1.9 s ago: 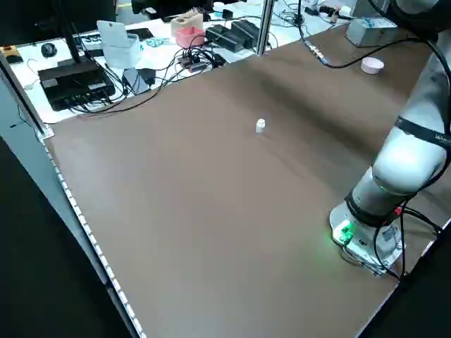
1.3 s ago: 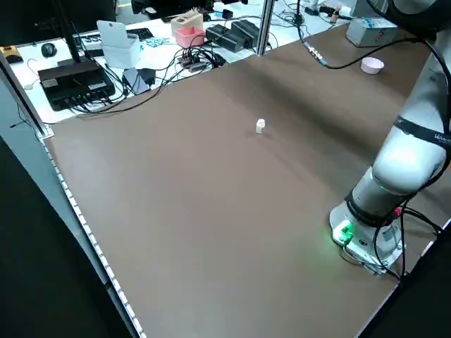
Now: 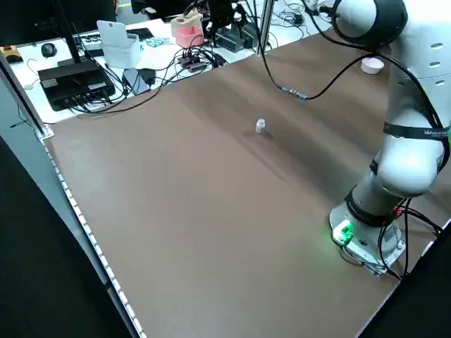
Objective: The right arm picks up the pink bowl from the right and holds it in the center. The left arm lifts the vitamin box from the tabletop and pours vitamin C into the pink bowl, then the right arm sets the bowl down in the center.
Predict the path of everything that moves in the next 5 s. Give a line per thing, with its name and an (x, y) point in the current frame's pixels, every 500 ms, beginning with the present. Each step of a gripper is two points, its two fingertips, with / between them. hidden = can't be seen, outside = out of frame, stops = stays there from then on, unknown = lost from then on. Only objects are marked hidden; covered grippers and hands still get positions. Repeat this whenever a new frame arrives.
pink bowl: (372, 66) (372, 66) (372, 66) hidden hidden hidden hidden hidden hidden (354, 38) hidden
left gripper: (214, 46)/(242, 38) (217, 61)/(241, 64) (222, 75)/(243, 85) (230, 88)/(249, 100) (238, 101)/(255, 115) (244, 111)/(260, 126) (250, 118)/(264, 132) (254, 121)/(266, 134) (256, 121)/(268, 134) (259, 119)/(270, 130) (265, 102)/(274, 111)
right gripper: outside outside outside outside outside (374, 61)/(384, 64) (372, 56)/(377, 58) (369, 49)/(373, 50) (367, 40)/(370, 41) (363, 34)/(366, 34) (356, 37)/(358, 38)

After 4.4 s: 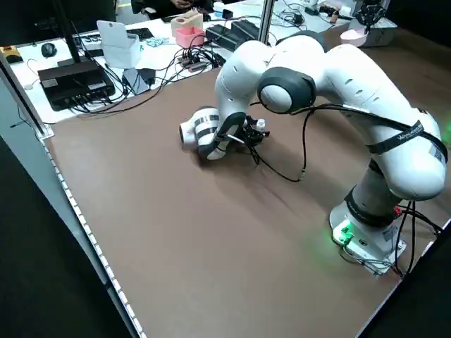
pink bowl: (354, 38) hidden hidden hidden hidden hidden (324, 56) stops
left gripper: (258, 122)/(269, 134) (264, 105)/(273, 115) (269, 89)/(277, 96) (276, 72)/(281, 77) (289, 56)/(295, 61) (302, 43)/(307, 48) (314, 39)/(319, 44) (315, 39)/(319, 45) (316, 39)/(319, 46) (316, 39)/(318, 46) (315, 39)/(315, 47)
right gripper: (365, 33)/(368, 34) (357, 36)/(360, 37) (349, 39)/(352, 40) (342, 43)/(344, 43) (339, 47)/(341, 48) (336, 52)/(339, 52) stops

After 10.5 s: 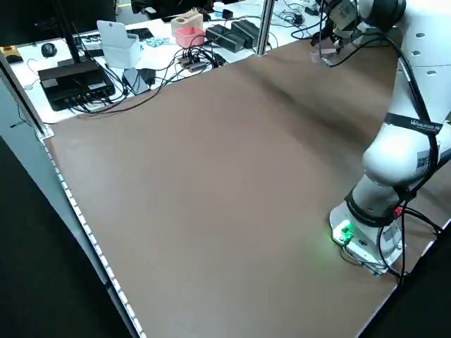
left gripper: (318, 39)/(313, 45) (317, 40)/(312, 47) (316, 41)/(312, 48) (315, 42)/(312, 50) (315, 43)/(312, 51) (315, 43)/(313, 51) (315, 43)/(314, 52) (315, 43)/(316, 52) (316, 38)/(318, 46) (318, 33)/(321, 40) (312, 31)/(316, 37)

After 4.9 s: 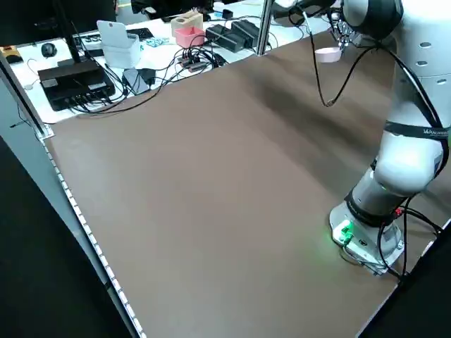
pink bowl: (328, 54) hidden hidden (327, 47) hidden hidden hidden hidden (316, 87) stops
left gripper: (319, 30)/(323, 36) (293, 34)/(298, 40) (273, 54)/(279, 60) (256, 82)/(262, 88) (246, 99)/(253, 105) (242, 108)/(249, 114) (238, 107)/(248, 115) (235, 102)/(247, 111) (232, 96)/(247, 108) (239, 70)/(257, 79) (244, 46)/(267, 54)
right gripper: (340, 51)/(342, 51) (341, 44)/(344, 45) (339, 43)/(342, 44) (336, 44)/(339, 45) (331, 55)/(334, 56) (326, 73)/(329, 74) (323, 78)/(329, 80) (321, 77)/(331, 80) (319, 76)/(333, 80) outside outside

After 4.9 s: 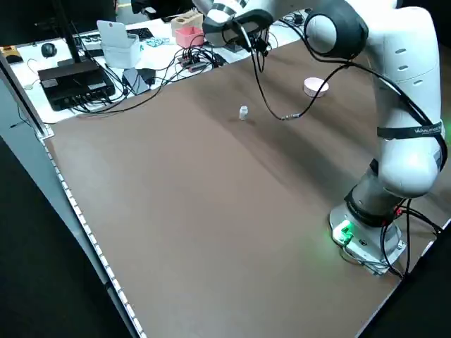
left gripper: (245, 46)/(266, 55) (244, 44)/(268, 51) (244, 42)/(269, 46) (243, 40)/(271, 42) (239, 36)/(269, 36) (236, 32)/(268, 31) (236, 28)/(266, 25) (242, 25)/(267, 18) (247, 23)/(270, 12) outside outside

